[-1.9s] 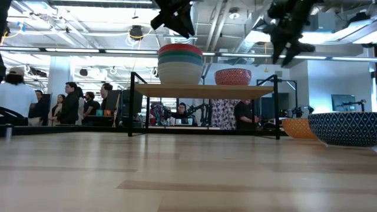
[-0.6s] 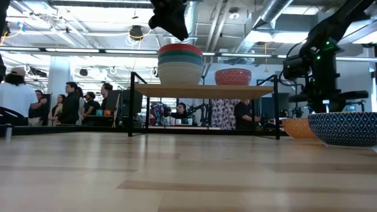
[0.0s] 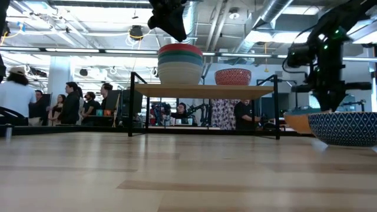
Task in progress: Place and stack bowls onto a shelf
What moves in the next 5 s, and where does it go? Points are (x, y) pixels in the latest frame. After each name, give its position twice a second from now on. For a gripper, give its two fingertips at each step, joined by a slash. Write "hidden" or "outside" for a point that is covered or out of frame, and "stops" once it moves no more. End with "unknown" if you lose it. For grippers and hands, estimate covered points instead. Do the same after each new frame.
orange bowl with blue interior: (306, 121) (299, 86) (281, 52) (267, 41) (253, 30) (249, 24) (247, 24) (245, 32) (240, 50) (235, 66) (232, 72)
robot's left gripper: (182, 41)/(185, 40) (193, 34)/(196, 32) (219, 10)/(223, 8) (234, 14)/(238, 11) (231, 15)/(236, 14) (228, 16)/(233, 15) (228, 17)/(233, 16) (225, 19)/(229, 18) outside (197, 15)/(201, 14) (196, 18)/(200, 17)
robot's right gripper: (325, 121)/(327, 121) (317, 88)/(319, 88) (291, 51)/(293, 52) (265, 33)/(266, 33) (262, 27)/(263, 27) (262, 26)/(263, 26) (258, 16)/(259, 16) (254, 29)/(255, 29) (249, 54)/(250, 55) (242, 71)/(243, 72) (239, 72)/(242, 74)

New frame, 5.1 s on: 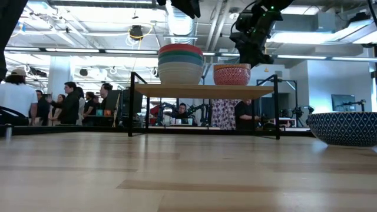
robot's left gripper: (196, 18)/(200, 17) (191, 22)/(195, 21) (190, 22)/(194, 21) (191, 19)/(196, 18) (222, 13)/(227, 9) (344, 46)/(358, 33) outside (372, 106)/outside (371, 127)/outside (369, 128)/outside (337, 141)/(365, 133)
robot's right gripper: (238, 71)/(242, 74) (229, 49)/(233, 54) (229, 63)/(232, 67) (236, 50)/(238, 54) (268, 23)/(270, 29) (284, 18)/(287, 23) (292, 8)/(296, 14) (293, 4)/(298, 11) (294, 4)/(298, 10) (294, 4)/(299, 11) (300, 8)/(304, 14)

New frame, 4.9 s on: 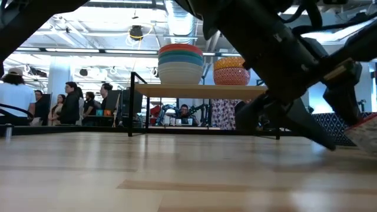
white floral bowl with red rim: (374, 134) (365, 130) (359, 129) (352, 128) (319, 119) (266, 62) (235, 16) (235, 14) (235, 13) (232, 21) (232, 23)
robot's left gripper: (340, 147)/(368, 140) (308, 118)/(331, 112) (299, 114)/(320, 109) (294, 129)/(315, 126) (283, 134)/(285, 133) (239, 55)/(239, 55) (214, 17)/(214, 17) (212, 2)/(212, 2) (218, 10)/(218, 10) (220, 29)/(220, 29) (223, 28)/(223, 28)
robot's right gripper: (299, 7)/(303, 13) (301, 9)/(305, 15) (301, 9)/(305, 15) (300, 9)/(304, 15) (301, 9)/(305, 15) (311, 13)/(314, 18) outside (241, 1)/(244, 4) (245, 1)/(246, 1) outside (253, 25)/(245, 21)

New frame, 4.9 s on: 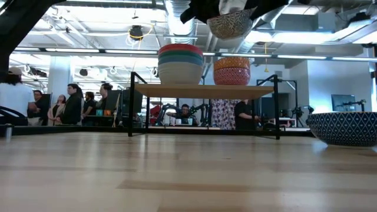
white floral bowl with red rim: (232, 24) (232, 23) (234, 22) (238, 21) (236, 26) (229, 28) (224, 47) (230, 51) (230, 57) (230, 60) (230, 60)
robot's left gripper: (222, 28)/(222, 28) (224, 26)/(224, 26) (228, 22)/(229, 22) (232, 17)/(235, 14) (223, 14)/(228, 7) (197, 16)/(206, 7) (184, 20)/(193, 12) (183, 20)/(192, 13) (182, 22)/(191, 15) (184, 21)/(193, 14) (183, 23)/(191, 16)
robot's right gripper: (252, 22)/(245, 18) (254, 26)/(248, 23) (254, 27)/(251, 26) (255, 27)/(254, 26) (250, 26)/(249, 26) (234, 28)/(234, 28) (225, 43)/(225, 44) (229, 47)/(229, 47) (230, 52)/(230, 52) (228, 57)/(227, 58) (230, 37)/(230, 43)

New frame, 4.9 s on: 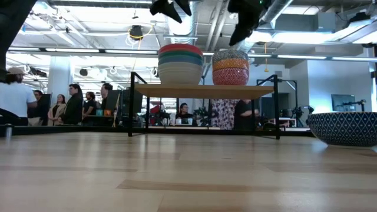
navy diamond-patterned bowl: (348, 130) (348, 130) (348, 130) (348, 130) (348, 130) (348, 130) (348, 130) (336, 128) (316, 125) (295, 115) (272, 78)
robot's left gripper: (183, 22)/(191, 16) (188, 25)/(195, 19) (193, 22)/(200, 15) (200, 14)/(205, 6) (215, 13)/(221, 1) (244, 28)/(256, 11) (232, 54)/(248, 37) (231, 63)/(248, 48) (232, 78)/(249, 65) (231, 84)/(248, 71) (237, 82)/(254, 67)
robot's right gripper: (229, 43)/(228, 47) (234, 30)/(236, 35) (235, 50)/(237, 53) (241, 33)/(243, 38) (288, 41)/(291, 47) (344, 71)/(350, 76) (343, 117)/(352, 120) (352, 129)/(357, 131) (326, 125)/(328, 126) (301, 123)/(303, 125) (283, 101)/(284, 102)

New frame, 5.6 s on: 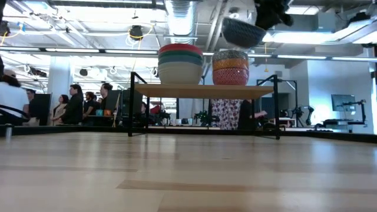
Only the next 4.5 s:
navy diamond-patterned bowl: (243, 33) (234, 39) (234, 54) stops
robot's left gripper: outside outside outside outside outside (183, 3)/outside (184, 3)/outside (184, 3)/outside outside outside
robot's right gripper: (252, 40)/(253, 41) (242, 40)/(243, 40) (242, 55)/(243, 56) (238, 59)/(239, 60) (232, 46)/(237, 50) (224, 28)/(228, 34) (222, 41)/(225, 46) (219, 52)/(222, 56) (231, 3)/(232, 11) outside

